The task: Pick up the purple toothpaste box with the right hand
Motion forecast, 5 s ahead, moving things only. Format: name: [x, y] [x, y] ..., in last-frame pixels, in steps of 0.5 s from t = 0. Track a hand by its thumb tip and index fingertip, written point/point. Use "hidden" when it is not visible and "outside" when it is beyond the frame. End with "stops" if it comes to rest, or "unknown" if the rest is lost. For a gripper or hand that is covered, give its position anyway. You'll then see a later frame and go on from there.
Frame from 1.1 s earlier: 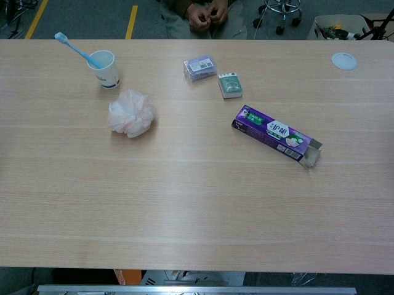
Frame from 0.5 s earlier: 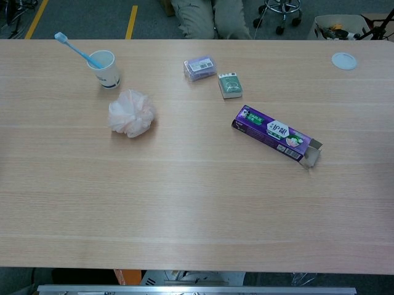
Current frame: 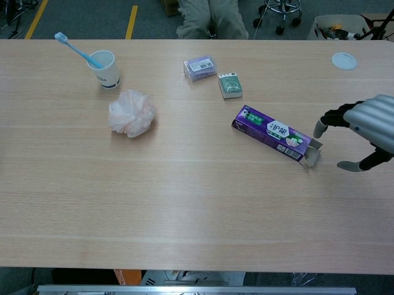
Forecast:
purple toothpaste box: [275, 135] [275, 135] [275, 135] [273, 136] [271, 140] [271, 141] [269, 140] [260, 135] [234, 116] [208, 101] [200, 93]
purple toothpaste tube: hidden hidden hidden hidden hidden hidden hidden hidden hidden [255, 122] [273, 132]
five-fingered robot hand: [338, 165]/[316, 137] [328, 148]/[304, 113] [294, 136]/[271, 96] [258, 147]/[244, 110] [255, 160]/[236, 124] [268, 154]/[236, 119] [265, 155]/[234, 125] [250, 146]/[232, 123] [225, 125]/[210, 97] [202, 109]/[188, 77] [194, 103]/[179, 69]

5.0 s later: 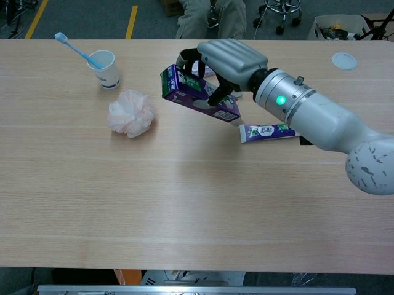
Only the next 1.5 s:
purple toothpaste box: [200, 93] [239, 94] [246, 102] [234, 106]
five-fingered robot hand: [194, 103]/[179, 69] [230, 104]/[213, 75] [247, 108]/[226, 77] [252, 108]/[225, 67]

